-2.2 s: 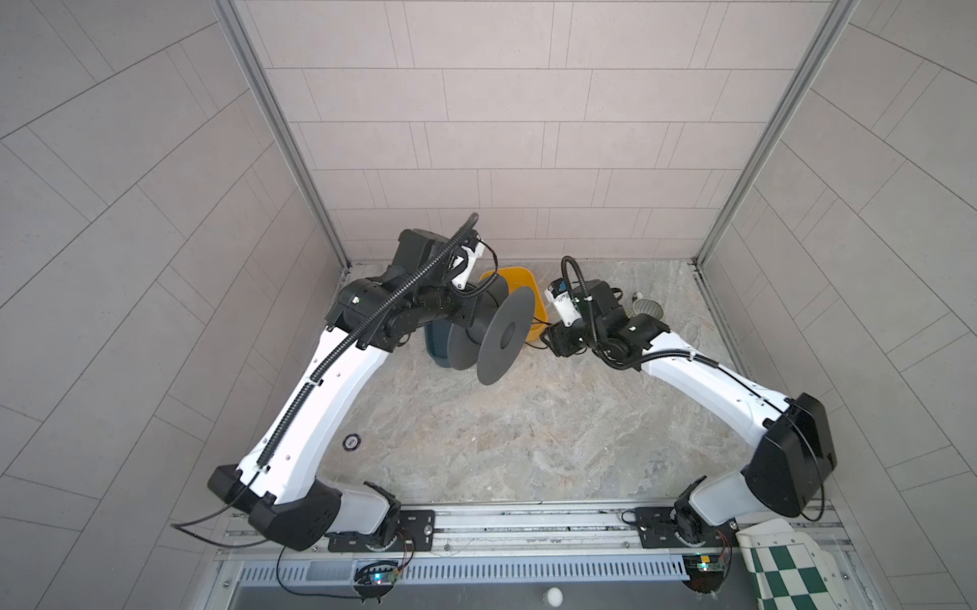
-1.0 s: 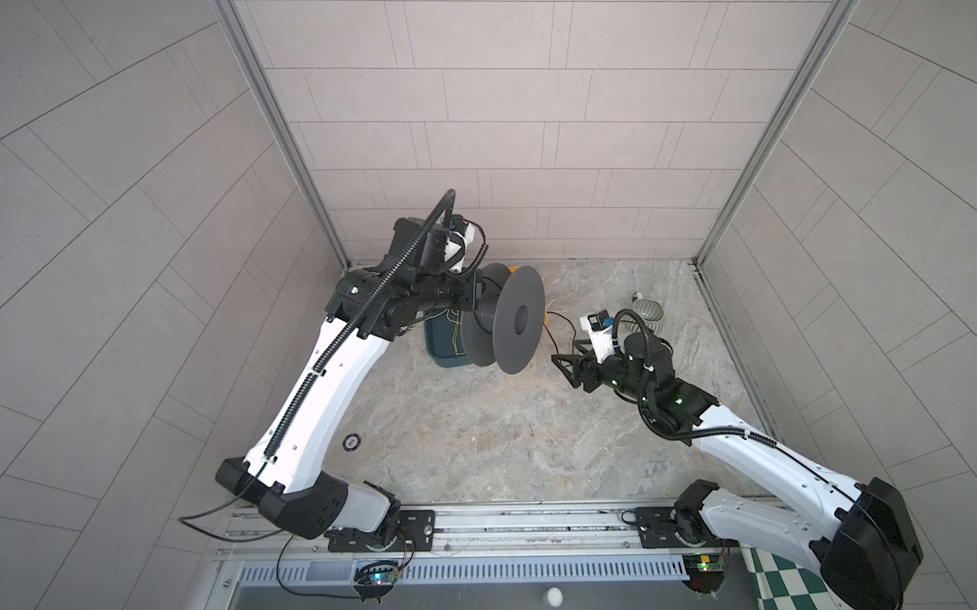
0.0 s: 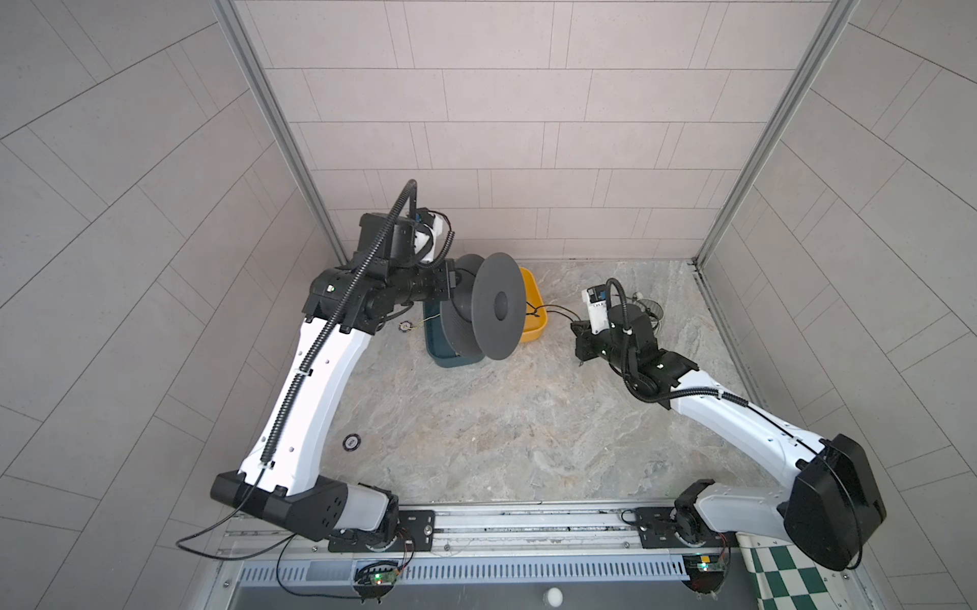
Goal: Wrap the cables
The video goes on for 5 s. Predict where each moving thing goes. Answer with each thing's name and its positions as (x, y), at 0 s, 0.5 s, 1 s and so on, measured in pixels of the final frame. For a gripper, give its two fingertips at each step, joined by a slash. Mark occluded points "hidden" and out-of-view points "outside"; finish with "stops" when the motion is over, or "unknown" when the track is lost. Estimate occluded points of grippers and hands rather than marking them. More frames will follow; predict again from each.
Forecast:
grey cable spool: (482, 307) (467, 301) (452, 295) (448, 290) (447, 284) (451, 285) (475, 314) (490, 331) (503, 345) (502, 331) (502, 325)
thin black cable: (528, 311) (541, 312) (553, 312) (539, 323) (519, 337) (504, 351) (510, 370) (519, 350) (528, 321) (525, 340) (552, 363)
left gripper: (463, 290)/(453, 290) (448, 285)/(439, 286) (433, 280)/(424, 283) (431, 277)/(422, 281) (432, 275)/(423, 280) (437, 278)/(430, 283) (465, 303)/(456, 304) (479, 315)/(470, 314) (491, 325)/(482, 322) (487, 313)/(478, 310) (484, 308)/(475, 305)
right gripper: (571, 323)/(574, 328) (597, 325)/(599, 330) (622, 327)/(624, 332) (593, 349)/(595, 354) (550, 375)/(553, 380) (515, 389)/(518, 394) (511, 353)/(514, 358) (528, 314)/(531, 319) (550, 275)/(553, 279) (549, 302)/(552, 307) (549, 323)/(552, 328)

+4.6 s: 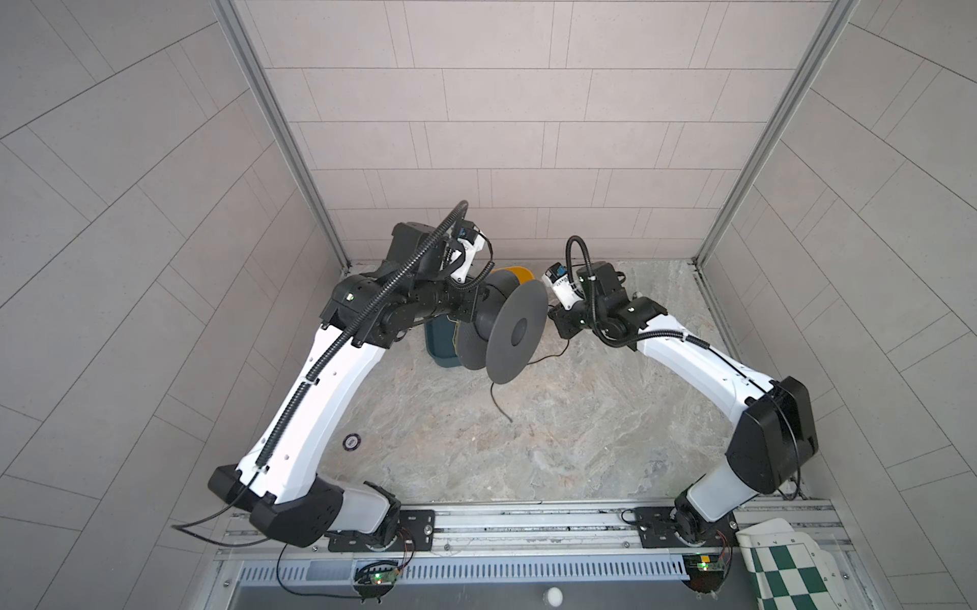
grey cable spool: (501, 326) (502, 325) (502, 318) (503, 312) (506, 297) (508, 294) (504, 286) (496, 288) (487, 298) (477, 308) (482, 320)
thin black cable: (524, 346) (559, 368) (519, 328) (509, 315) (511, 305) (512, 304) (509, 297) (505, 306) (500, 325) (494, 344) (499, 339)
left gripper: (485, 310)/(476, 307) (484, 308)/(475, 305) (483, 302)/(474, 299) (482, 294)/(473, 291) (481, 280)/(472, 279) (482, 278)/(472, 276) (478, 271)/(469, 271) (474, 275)/(465, 276) (470, 287)/(461, 288) (466, 298)/(457, 300) (472, 307)/(463, 307)
right gripper: (548, 311)/(551, 316) (550, 326)/(553, 331) (543, 338)/(546, 342) (551, 350)/(572, 377) (544, 374)/(565, 403) (545, 347)/(561, 376) (547, 334)/(556, 352) (538, 335)/(544, 346) (522, 344)/(526, 352) (506, 353)/(509, 359) (510, 326)/(513, 330)

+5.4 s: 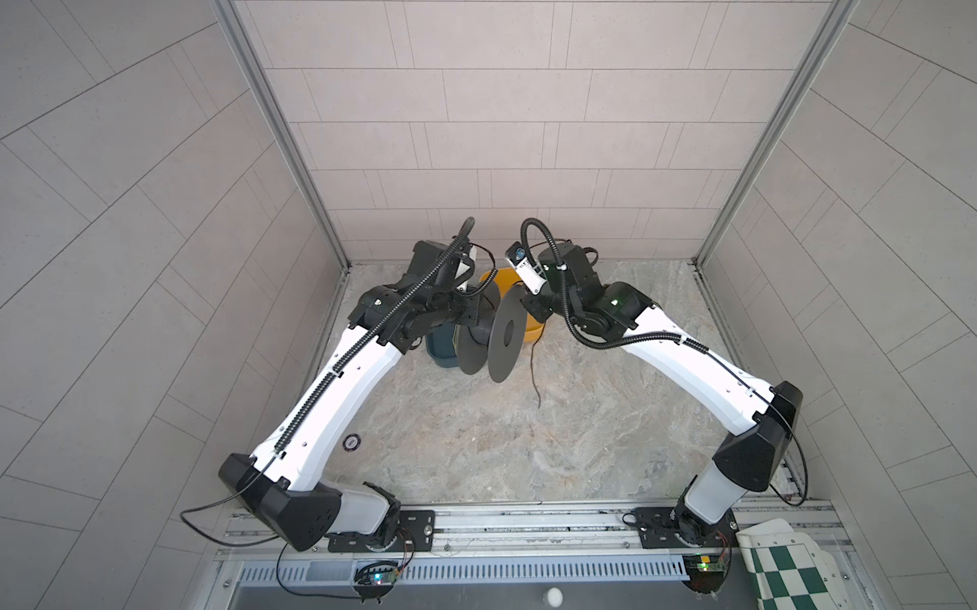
grey cable spool: (490, 331) (495, 328) (499, 324) (502, 323) (503, 322) (504, 322) (502, 321) (489, 307) (470, 296) (465, 303) (477, 314)
thin black cable: (505, 331) (501, 328) (496, 326) (500, 332) (504, 334) (503, 332) (501, 331) (495, 323) (483, 322) (477, 324) (484, 316)
left gripper: (479, 314)/(470, 313) (481, 311)/(472, 309) (483, 307)/(474, 305) (483, 307)/(474, 303) (482, 306)/(473, 303) (482, 305)/(473, 302) (481, 304)/(472, 301) (470, 291)/(461, 291) (456, 284)/(446, 287) (455, 294)/(445, 296) (467, 304)/(457, 304)
right gripper: (518, 296)/(521, 300) (533, 315)/(544, 329) (548, 334)/(568, 357) (546, 355)/(567, 378) (534, 368)/(554, 385) (526, 373)/(540, 381) (526, 370)/(532, 374) (531, 371)/(534, 374) (524, 376)/(527, 380) (508, 361)/(511, 365) (507, 318)/(511, 323)

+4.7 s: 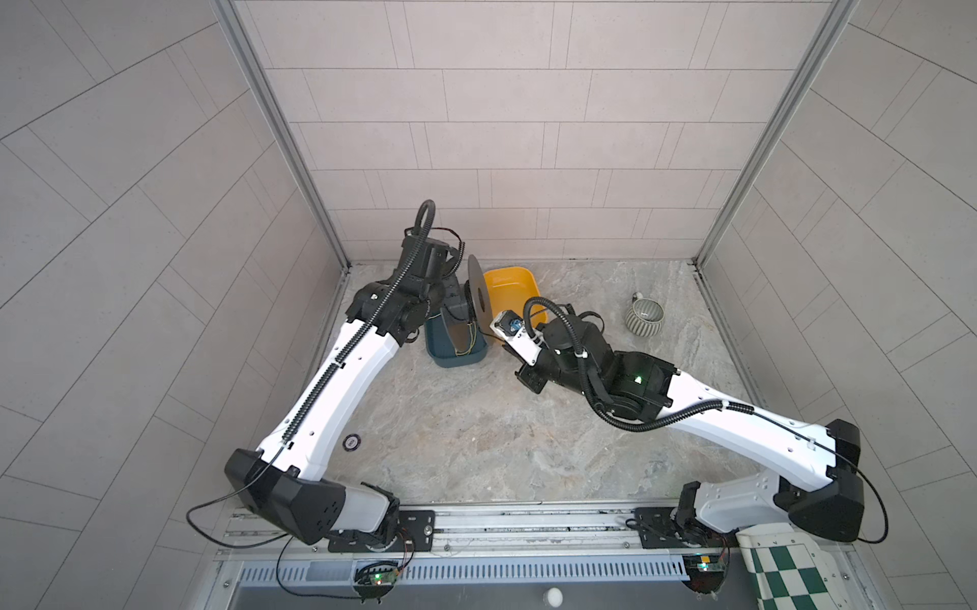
grey cable spool: (466, 305) (484, 320) (501, 333) (507, 339) (513, 338) (520, 337) (529, 343) (531, 339) (544, 334) (544, 326) (545, 318)
thin black cable: (476, 322) (489, 313) (503, 318) (508, 324) (513, 326) (520, 328) (528, 334) (530, 332) (542, 329) (543, 323) (544, 315)
left gripper: (456, 297)/(447, 299) (473, 308)/(464, 308) (488, 313)/(478, 310) (493, 316)/(484, 313) (498, 315)/(490, 311) (504, 314)/(497, 309) (511, 316)/(505, 310) (510, 308)/(506, 302) (521, 300)/(518, 294) (519, 293)/(517, 288) (518, 285)/(516, 280)
right gripper: (504, 349)/(507, 354) (510, 297)/(513, 302) (528, 289)/(531, 293) (542, 294)/(545, 299) (551, 295)/(554, 300) (559, 296)/(562, 301) (565, 303)/(568, 307) (569, 298)/(572, 304) (583, 291)/(585, 299) (588, 286)/(590, 295) (592, 282)/(596, 291)

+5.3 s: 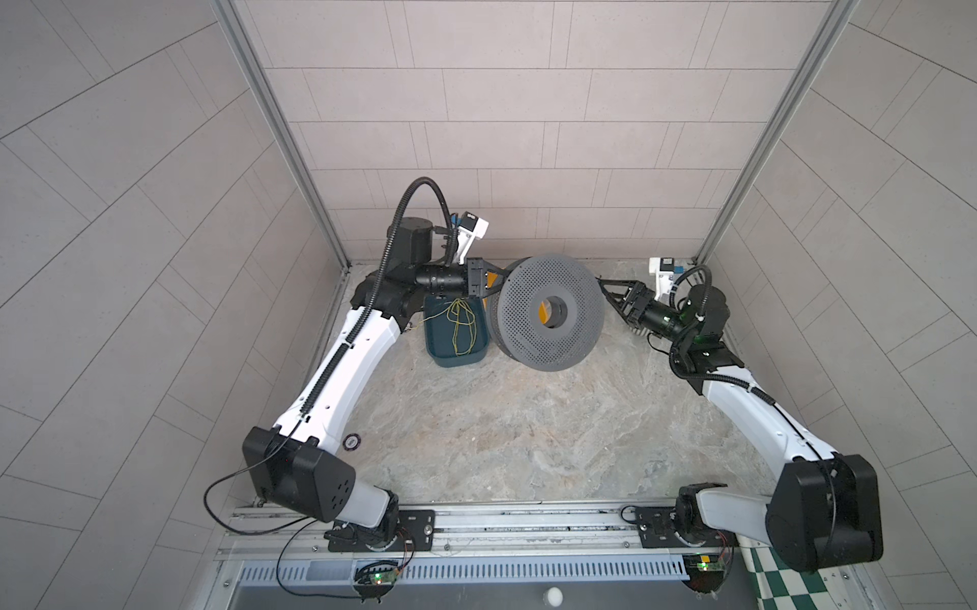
grey cable spool: (545, 313) (547, 308) (550, 300) (550, 297) (545, 299) (545, 293) (550, 285) (566, 288) (565, 317) (562, 358) (550, 363)
thin black cable: (545, 311) (547, 308) (550, 300) (550, 297) (545, 299) (545, 293) (550, 285) (566, 288) (565, 317) (562, 357) (550, 361)
left gripper: (518, 281)/(516, 276) (516, 279)/(514, 274) (518, 276)/(516, 271) (516, 276)/(514, 273) (508, 276)/(508, 281) (504, 271)/(504, 278) (502, 271)/(501, 284) (502, 288)/(495, 300) (489, 290)/(481, 300) stops
right gripper: (595, 279)/(600, 288) (618, 271)/(621, 291) (621, 274)/(620, 285) (583, 300)/(585, 308) (574, 299)/(576, 305) (572, 291)/(574, 297) (579, 281)/(580, 287) (591, 284)/(592, 290) (591, 311)/(592, 317) (586, 349)/(588, 355) (572, 354)/(574, 360)

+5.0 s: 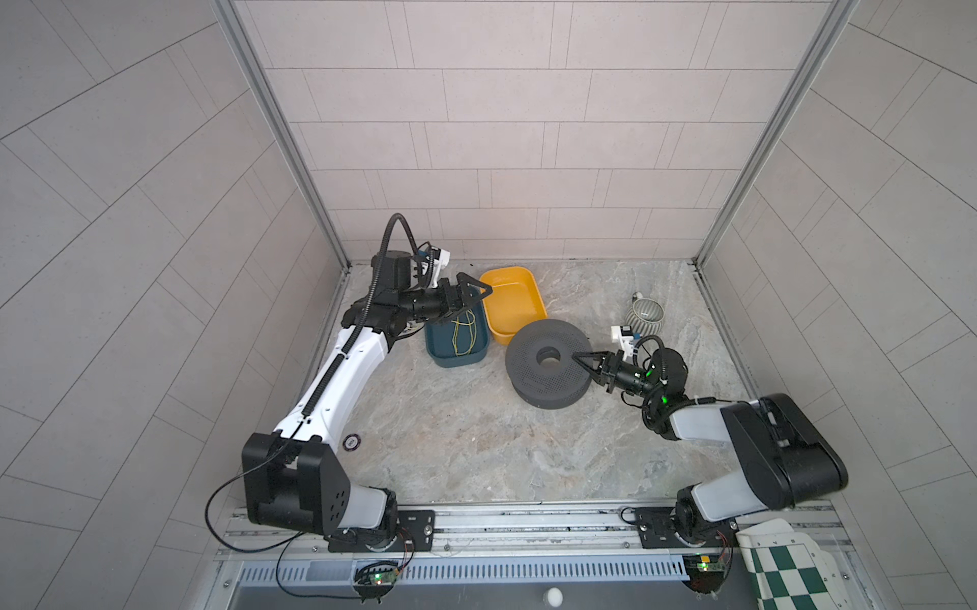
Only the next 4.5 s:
left gripper: (493, 290)/(484, 300) (493, 293)/(484, 303) (493, 293)/(484, 303) (493, 293)/(484, 303) (493, 293)/(484, 303) (492, 293)/(482, 303) (489, 297)/(479, 308) (467, 316)/(461, 328) (445, 334)/(442, 347) (433, 350)/(431, 364)
right gripper: (572, 354)/(574, 360) (562, 360)/(565, 366) (560, 362)/(563, 368) (558, 364)/(562, 370) (559, 363)/(566, 372) (583, 354)/(588, 371) (608, 339)/(618, 357) (627, 331)/(634, 351) (647, 323)/(649, 345) (648, 339)/(647, 363)

